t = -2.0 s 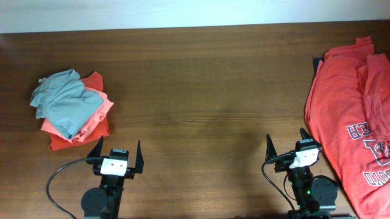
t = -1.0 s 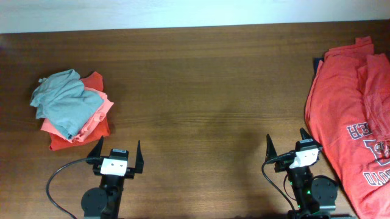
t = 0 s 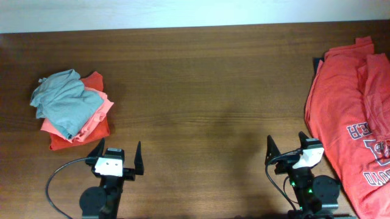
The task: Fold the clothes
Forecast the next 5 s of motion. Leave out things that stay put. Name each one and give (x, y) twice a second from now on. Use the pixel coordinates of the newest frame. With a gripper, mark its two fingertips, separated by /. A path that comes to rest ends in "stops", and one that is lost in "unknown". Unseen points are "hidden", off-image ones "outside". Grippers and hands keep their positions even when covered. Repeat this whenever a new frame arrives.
red soccer T-shirt: (361, 125) (361, 125) (361, 125) (360, 124) (358, 122) (323, 102) (290, 97) (277, 94) (270, 92) (253, 84) (239, 74)
robot's left gripper: (104, 139)/(137, 142) (95, 128)/(130, 130) (98, 118)/(133, 120) (99, 118)/(133, 120) (98, 116)/(133, 118) (98, 113)/(133, 115) (110, 110)/(142, 114) (188, 116)/(212, 122) (212, 116)/(214, 116) (129, 63)/(142, 59) (164, 99)/(188, 94)
robot's right gripper: (270, 136)/(300, 133) (283, 127)/(317, 128) (337, 80)/(373, 89) (371, 103)/outside (372, 111)/(372, 111) (258, 59)/(260, 59) (285, 86)/(304, 86) (312, 102)/(342, 113) stops

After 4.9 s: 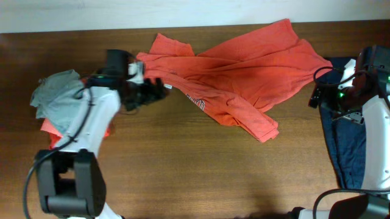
red soccer T-shirt: (239, 74) (238, 74) (238, 74) (238, 74) (233, 77) (228, 81) (223, 84) (223, 84) (223, 84) (207, 92) (189, 100)
robot's left gripper: (144, 101)/(168, 92) (224, 96)/(243, 97) (224, 99)/(243, 99) (223, 91)/(233, 91) (215, 108)/(215, 108) (141, 113)/(141, 113) (132, 116)/(132, 116) (131, 129)/(140, 126) (137, 132)/(150, 128) (147, 139)/(147, 139) (108, 130)/(108, 130)
robot's right gripper: (310, 101)/(340, 112) (310, 102)/(340, 113) (309, 101)/(339, 113) (308, 103)/(338, 115) (308, 104)/(338, 115) (308, 103)/(338, 115) (307, 105)/(337, 117) (307, 105)/(337, 117) (307, 105)/(337, 117) (308, 106)/(336, 117) (299, 107)/(327, 117)

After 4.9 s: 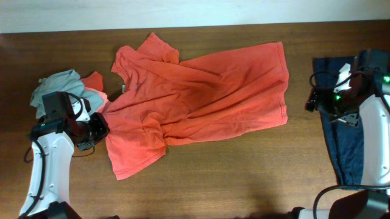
red soccer T-shirt: (189, 100) (189, 100) (191, 103) (191, 102) (191, 102) (191, 106) (189, 112) (185, 116) (183, 113) stops
robot's right gripper: (305, 106)/(333, 116) (272, 117)/(296, 122) (272, 133)/(272, 133) (282, 113)/(295, 117) (274, 130)/(290, 135) (273, 142)/(273, 142) (281, 161)/(281, 161) (276, 124)/(276, 124) (260, 121)/(261, 122) (259, 117)/(259, 117) (250, 111)/(251, 111)

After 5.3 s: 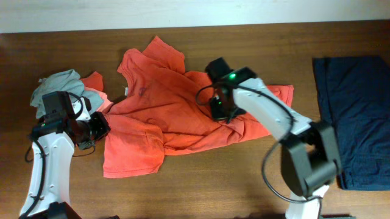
robot's right gripper: (225, 116)/(225, 116) (216, 117)/(227, 114) (234, 116)/(246, 114) (222, 117)/(234, 114) (218, 124)/(230, 121) (230, 120)/(233, 119) (231, 117)/(234, 116) (231, 118)/(234, 118) (224, 116)/(227, 115) (232, 113)/(241, 111) (224, 117)/(233, 116)

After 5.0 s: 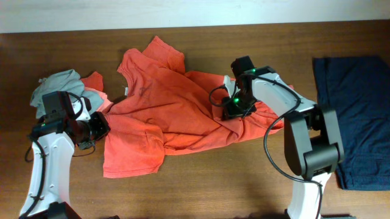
red soccer T-shirt: (182, 111) (182, 110) (182, 105) (185, 117) (191, 144) (193, 120) (194, 100) (201, 93) (208, 97) (207, 102) (204, 100)
robot's left gripper: (108, 129)/(108, 129) (108, 129)/(108, 129) (105, 126)/(105, 126) (81, 103)/(81, 103) (33, 109)/(33, 109) (67, 34)/(67, 34) outside (115, 94)/(115, 94) (127, 137)/(127, 137) (128, 150)/(128, 150) (126, 127)/(126, 127)
robot's right gripper: (224, 118)/(232, 116) (233, 120)/(233, 120) (285, 95)/(285, 95) (322, 100)/(322, 100) outside (331, 49)/(332, 50) (355, 19)/(356, 19) (320, 104)/(320, 104) (324, 138)/(324, 138) (317, 151)/(317, 151) (317, 127)/(317, 127)

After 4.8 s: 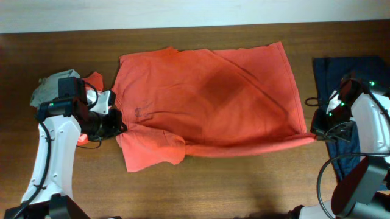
red soccer T-shirt: (204, 102) (203, 97) (203, 97) (202, 96) (202, 96) (202, 96) (201, 95) (200, 94) (200, 94) (201, 93) (201, 91)
robot's left gripper: (125, 129)/(125, 129) (128, 126)/(128, 126) (126, 117)/(126, 117) (123, 115)/(123, 115) (123, 115)/(123, 115) (123, 115)/(123, 115) (123, 115)/(123, 115) (123, 114)/(123, 114) (123, 115)/(123, 115) (134, 102)/(134, 102) (121, 97)/(121, 97)
robot's right gripper: (317, 138)/(317, 138) (311, 116)/(311, 117) (299, 107)/(299, 107) (295, 102)/(300, 104) (293, 92)/(298, 94) (289, 97)/(302, 102) (293, 75)/(313, 83) (290, 91)/(303, 94) (277, 98)/(284, 98) (227, 116)/(232, 111) (249, 110)/(255, 107)

